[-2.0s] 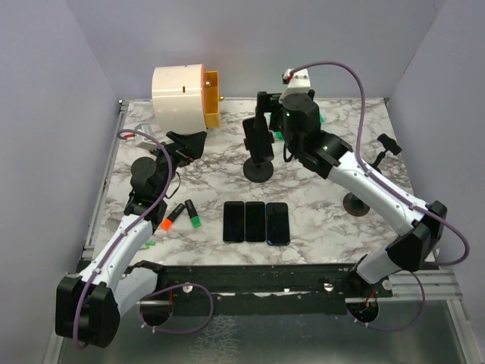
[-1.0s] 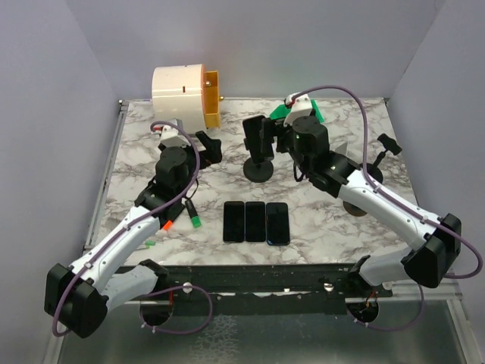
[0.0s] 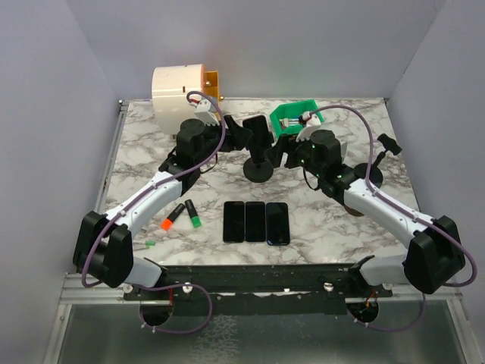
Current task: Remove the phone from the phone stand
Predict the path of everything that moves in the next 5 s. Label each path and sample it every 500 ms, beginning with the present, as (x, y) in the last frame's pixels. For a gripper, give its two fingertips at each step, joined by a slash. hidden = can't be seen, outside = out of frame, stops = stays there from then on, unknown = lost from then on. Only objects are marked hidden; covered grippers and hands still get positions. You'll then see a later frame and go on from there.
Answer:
robot's left gripper: (235, 131)/(251, 131) (245, 127)/(254, 127) (249, 124)/(255, 124) (248, 123)/(258, 122) (225, 113)/(246, 113) (184, 129)/(211, 123) (173, 143)/(197, 132) (174, 145)/(198, 133) (177, 146)/(201, 135) (180, 147)/(204, 136) (182, 147)/(206, 136)
robot's right gripper: (265, 152)/(283, 149) (265, 157)/(276, 154) (262, 156)/(270, 154) (258, 157)/(271, 154) (269, 147)/(291, 142) (251, 119)/(281, 113) (248, 120)/(278, 118) (246, 122)/(276, 117) (244, 131)/(272, 124) stops

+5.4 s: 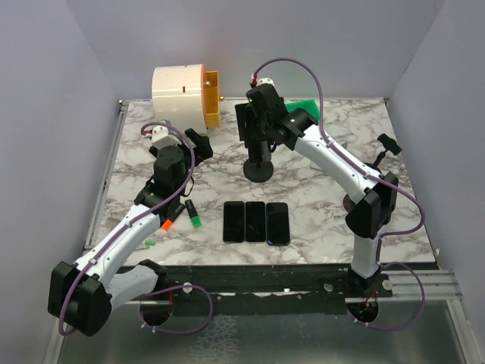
robot's left gripper: (182, 147)/(206, 136) (183, 147)/(207, 137) (185, 144)/(209, 135) (199, 142)/(222, 139) (203, 142)/(227, 141) (202, 142)/(226, 142) (192, 143)/(216, 140) stops
robot's right gripper: (243, 132)/(269, 127) (246, 131)/(268, 127) (251, 135)/(273, 130) (253, 137)/(275, 131) (252, 136)/(276, 129) (251, 129)/(280, 121) (249, 133)/(278, 125) (251, 132)/(280, 125) (252, 133)/(279, 126) (251, 138)/(276, 131) (250, 132)/(277, 126)

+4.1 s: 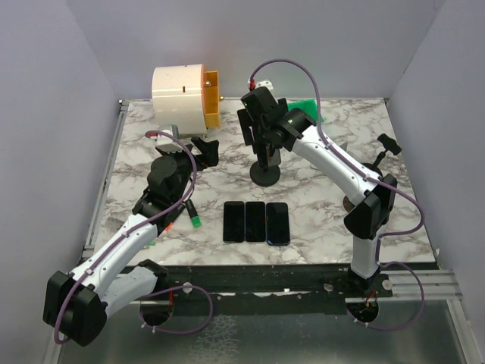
robot's left gripper: (192, 144)/(217, 140) (193, 144)/(217, 141) (193, 144)/(217, 141) (193, 145)/(217, 141) (213, 144)/(235, 148) (236, 152)/(250, 162) (243, 151)/(253, 157) (237, 144)/(255, 153) (241, 144)/(258, 151) (245, 145)/(256, 149) (248, 146)/(256, 149)

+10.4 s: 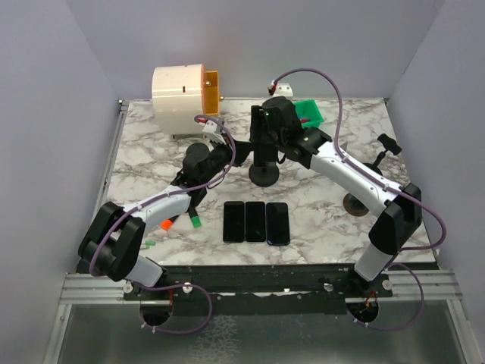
black phone with purple edge: (265, 143) (268, 144) (271, 146) (270, 146) (270, 147) (269, 149) (269, 151) (268, 149) (280, 149) (292, 148) (288, 149)
robot's left gripper: (251, 142)/(251, 142) (252, 142)/(252, 142) (239, 144)/(239, 144) (244, 143)/(246, 143) (249, 145)/(255, 146) (253, 148)/(255, 149) (253, 149)/(255, 149) (249, 147)/(256, 149) (223, 135)/(239, 136) (205, 136)/(223, 127) (244, 146)/(260, 161)
robot's right gripper: (254, 128)/(277, 127) (257, 129)/(279, 129) (261, 131)/(284, 131) (259, 132)/(281, 132) (259, 132)/(280, 132) (258, 135)/(278, 135) (256, 138)/(277, 137) (255, 135)/(275, 134) (265, 130)/(284, 126) (282, 128)/(303, 125) (276, 132)/(297, 130)

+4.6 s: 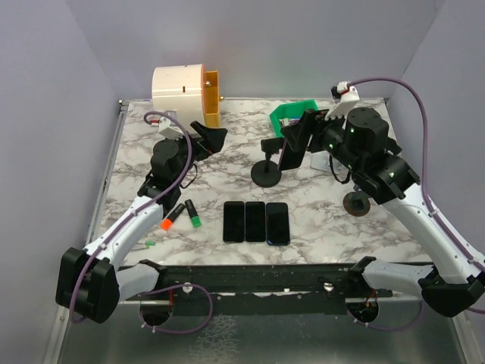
black phone with purple edge: (294, 148) (286, 150) (281, 151) (280, 152) (280, 153) (280, 153) (280, 153) (280, 153) (278, 155) (270, 160) (268, 176)
robot's left gripper: (207, 136)/(226, 129) (249, 150)/(264, 168) (257, 152)/(269, 166) (272, 152)/(280, 161) (276, 155)/(282, 160) (277, 155)/(281, 157) (278, 155)/(282, 158) (280, 158)/(281, 159) (278, 161)/(278, 162) (270, 167)/(270, 167) (267, 186)/(267, 187)
robot's right gripper: (283, 128)/(305, 125) (274, 133)/(295, 133) (269, 132)/(289, 132) (268, 133)/(288, 133) (268, 134)/(289, 134) (269, 134)/(289, 134) (270, 133)/(290, 133) (270, 134)/(290, 133) (264, 138)/(286, 135) (284, 165)/(300, 150) (284, 186)/(285, 163)

